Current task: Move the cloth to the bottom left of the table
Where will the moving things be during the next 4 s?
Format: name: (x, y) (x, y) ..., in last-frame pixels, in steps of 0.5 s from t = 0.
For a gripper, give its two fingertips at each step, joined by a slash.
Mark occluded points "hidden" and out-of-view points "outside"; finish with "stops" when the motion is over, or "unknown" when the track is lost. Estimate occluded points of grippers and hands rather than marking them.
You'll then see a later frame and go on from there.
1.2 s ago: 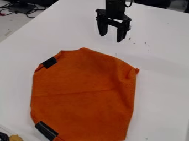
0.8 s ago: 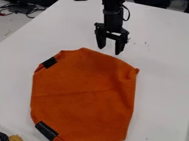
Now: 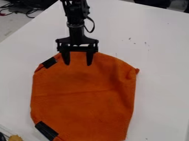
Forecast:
orange cloth: (84, 96) (82, 92) (80, 89) (75, 83) (68, 74) (62, 66) (55, 64) (53, 64) (53, 64)
black robot gripper: (67, 65)/(89, 66) (67, 66)/(87, 67) (66, 67)/(84, 68) (62, 63)/(79, 65) (56, 56)/(72, 58) (50, 49)/(64, 52) (41, 47)/(56, 51) (36, 37)/(52, 40) (46, 31)/(63, 35)

